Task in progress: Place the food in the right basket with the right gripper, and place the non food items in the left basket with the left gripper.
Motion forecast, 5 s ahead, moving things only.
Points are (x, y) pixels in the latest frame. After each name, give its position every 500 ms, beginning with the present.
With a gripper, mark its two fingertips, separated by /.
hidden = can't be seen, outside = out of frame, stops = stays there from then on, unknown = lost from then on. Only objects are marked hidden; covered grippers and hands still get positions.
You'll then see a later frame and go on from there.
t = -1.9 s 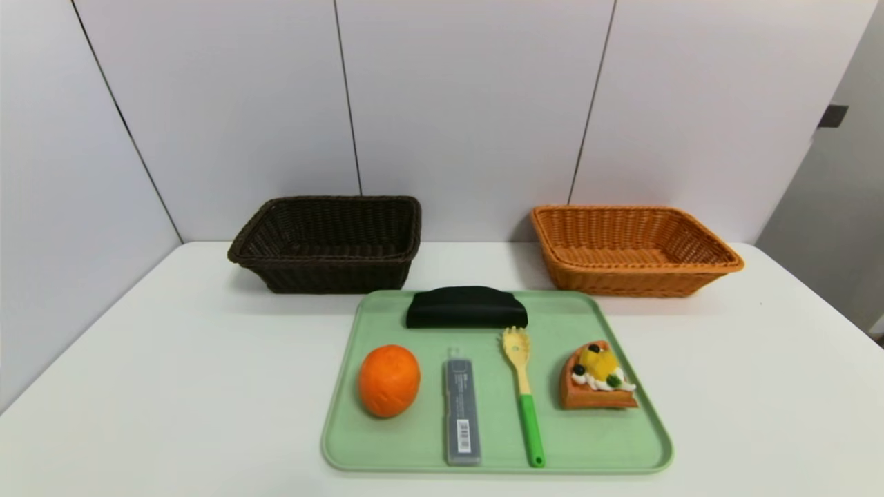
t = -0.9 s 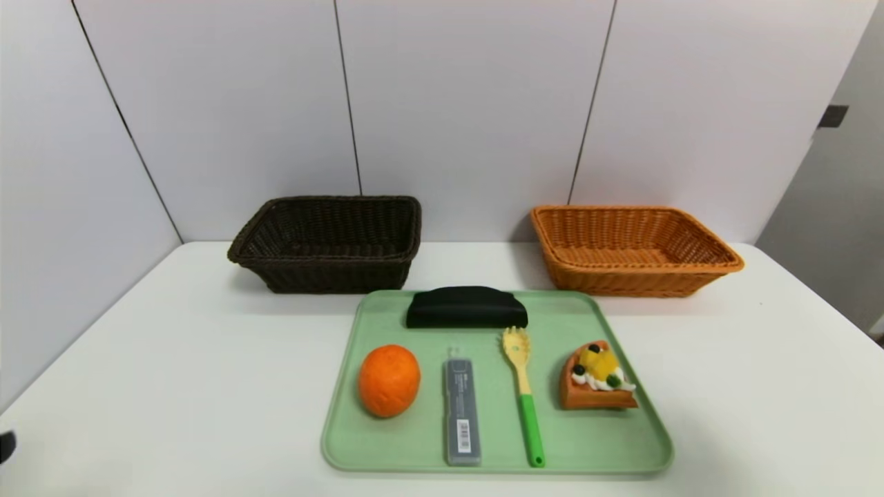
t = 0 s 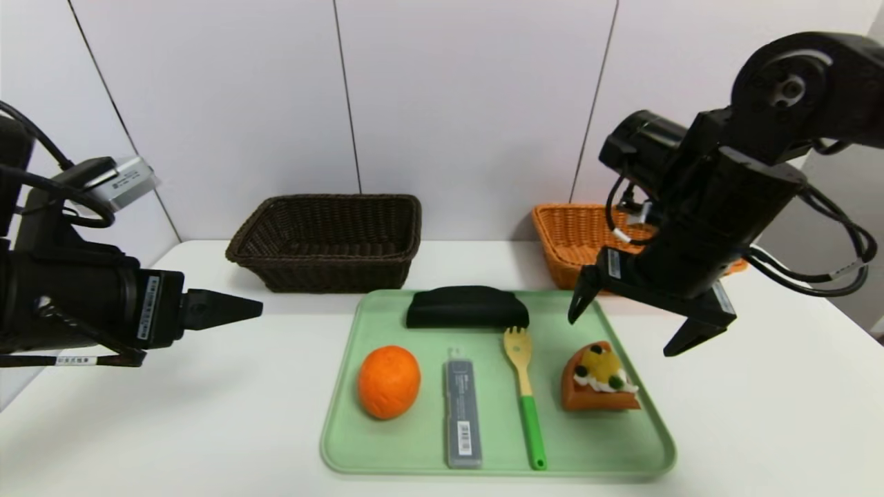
fruit-topped waffle slice: (597, 377) (597, 377) (597, 377) (597, 377) (597, 377) (595, 377) (595, 363) (602, 293) (622, 220) (625, 214) (609, 248)
robot's left gripper: (187, 300)/(259, 306) (208, 302)/(280, 309) (207, 303)/(279, 310) (207, 303)/(279, 310) (208, 303)/(280, 311) (207, 304)/(279, 312) (207, 305)/(279, 313) (208, 308)/(280, 316) (212, 324)/(284, 335) (211, 329)/(282, 342) (212, 332)/(283, 346)
robot's right gripper: (575, 324)/(662, 350) (568, 345)/(651, 366) (562, 357)/(643, 376) (559, 365)/(639, 383) (556, 370)/(635, 388) (569, 379)/(612, 389) (574, 367)/(613, 378) (582, 313)/(620, 328) (605, 205)/(632, 224) (616, 203)/(637, 221) (607, 238)/(627, 254)

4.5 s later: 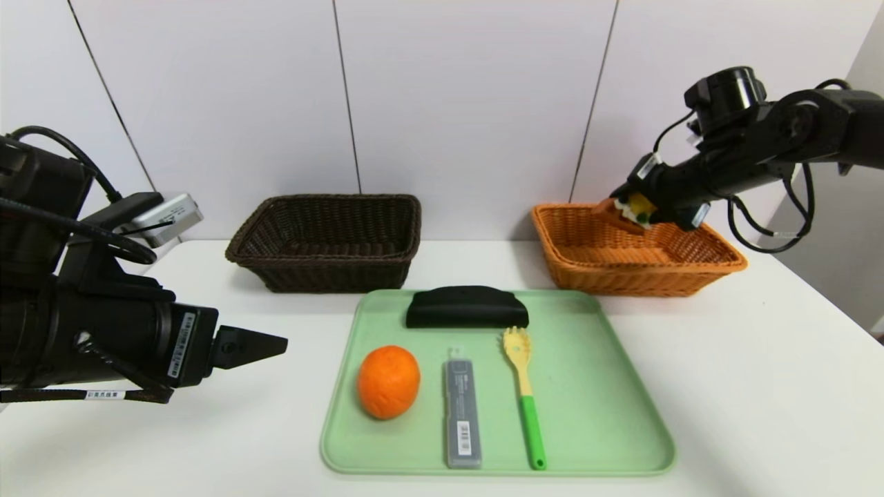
fruit-topped waffle slice: (626, 211) (610, 246) (612, 250) (615, 251) (613, 239) (602, 246) (603, 248) (604, 250) (604, 250) hidden hidden
robot's left gripper: (211, 329)/(282, 342) (212, 332)/(283, 346) (217, 332)/(287, 346) (221, 333)/(292, 348) (224, 333)/(294, 348) (225, 333)/(295, 348) (228, 322)/(298, 336) (224, 320)/(295, 331) (209, 327)/(284, 327) (197, 349)/(274, 351) (184, 360)/(261, 363)
robot's right gripper: (617, 201)/(638, 219) (607, 236)/(627, 252) (609, 246)/(629, 262) (616, 244)/(635, 261) (608, 224)/(634, 248) (601, 218)/(635, 249) (609, 182)/(647, 218) (555, 143)/(606, 179) (475, 224)/(551, 243) (390, 288)/(483, 315) (348, 344)/(441, 358)

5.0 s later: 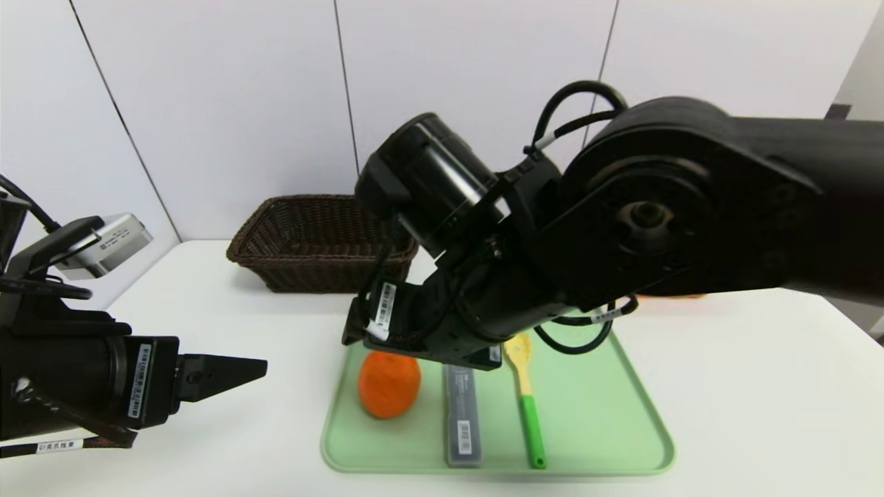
orange fruit: (388, 381) (388, 381) (388, 381) (388, 381) (388, 381) (388, 380) (418, 308) (519, 188) (634, 174) (646, 212) (644, 227)
robot's left gripper: (184, 360)/(261, 363) (183, 358)/(260, 361) (184, 358)/(261, 361) (184, 358)/(260, 362) (183, 358)/(260, 362) (183, 358)/(260, 362) (183, 359)/(260, 362) (189, 357)/(266, 361) (202, 348)/(277, 352) stops
robot's right gripper: (348, 344)/(441, 358) (349, 368)/(432, 376) (351, 372)/(430, 377) (351, 371)/(428, 371) (351, 376)/(427, 374) (362, 377)/(413, 375) (358, 324)/(411, 329) (504, 156)/(545, 175) (618, 164)/(654, 181) (630, 204)/(664, 218) (631, 217)/(666, 231)

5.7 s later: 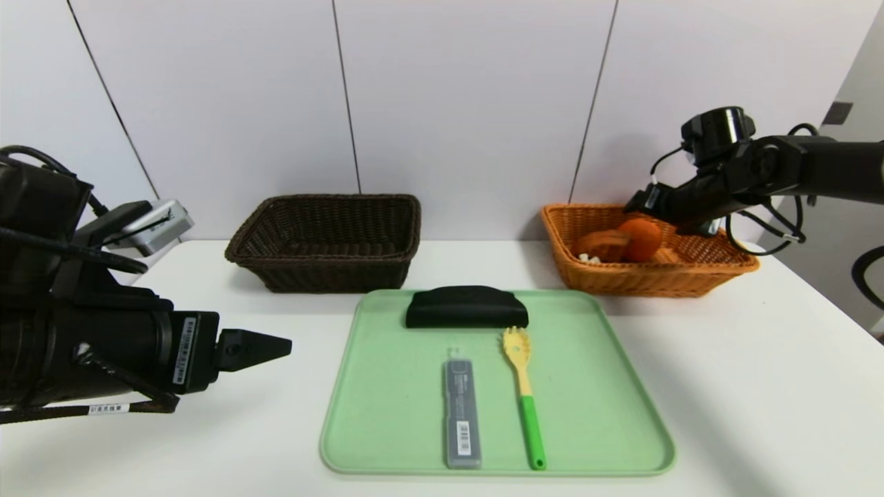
robot's left gripper: (211, 339)/(286, 342) (255, 292)/(334, 296) (360, 297)/(444, 307) (408, 340)/(493, 349) (422, 366)/(501, 380) (427, 376)/(504, 388) (425, 385)/(503, 396) (426, 390)/(503, 400) (430, 395)/(502, 403) (460, 409)/(484, 412) (463, 403)/(487, 406)
robot's right gripper: (631, 210)/(679, 228) (670, 152)/(733, 178) (788, 207)/(877, 221) (814, 250)/outside (818, 265)/outside (815, 267)/outside (815, 267)/outside (812, 259)/outside stops

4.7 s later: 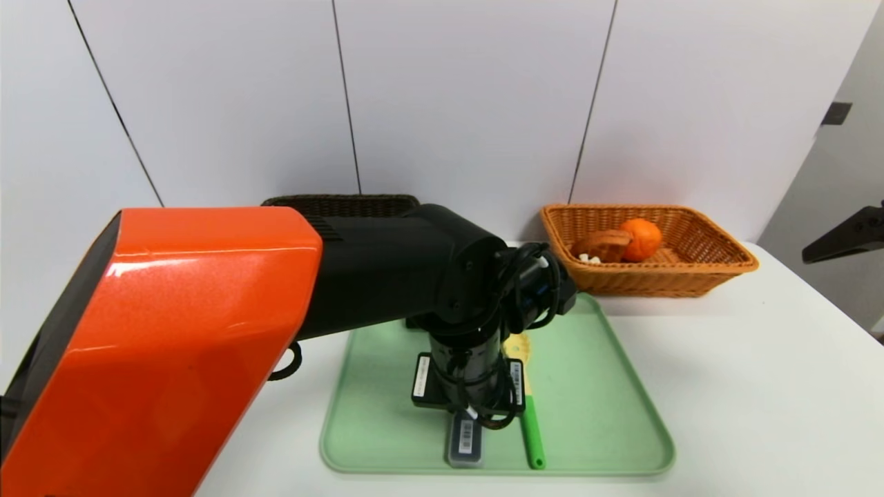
gray plastic case with barcode: (467, 407) (473, 388) (443, 314) (354, 243) (278, 185) (291, 212) (297, 225) (301, 232) (303, 245) (303, 254) (303, 254)
robot's left gripper: (461, 410)/(485, 412) (465, 391)/(490, 393) (447, 282)/(472, 279) (300, 174)/(320, 165) (276, 182)/(292, 173) (289, 210)/(304, 204) (294, 221)/(308, 215) (297, 226)/(311, 221) (290, 228)/(322, 215) (316, 168)/(364, 152) (401, 229)/(478, 227)
robot's right gripper: (811, 260)/outside (811, 261)/outside (805, 264)/outside (801, 267)/outside (797, 266)/outside (793, 266)/outside stops

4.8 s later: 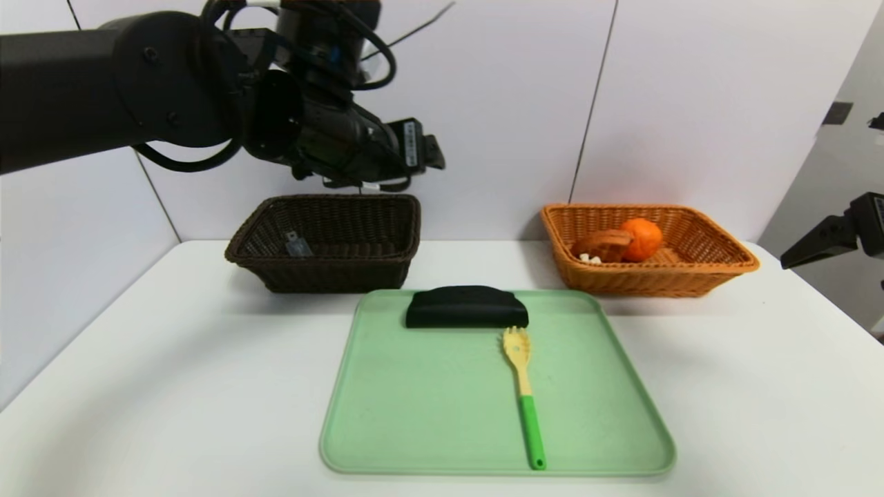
wooden fork with green handle: (525, 395) (525, 395) (525, 395) (525, 395) (525, 395) (525, 395) (525, 394) (524, 393) (524, 392) (487, 348) (425, 275)
robot's left gripper: (374, 172)/(439, 161) (431, 293)/(515, 298) (465, 349)/(551, 364) (480, 357)/(560, 373) (482, 369)/(561, 386) (484, 377)/(561, 395) (485, 378)/(562, 395) (504, 390)/(541, 398) (518, 394)/(524, 395) (558, 384)/(564, 385) (535, 251)/(542, 251)

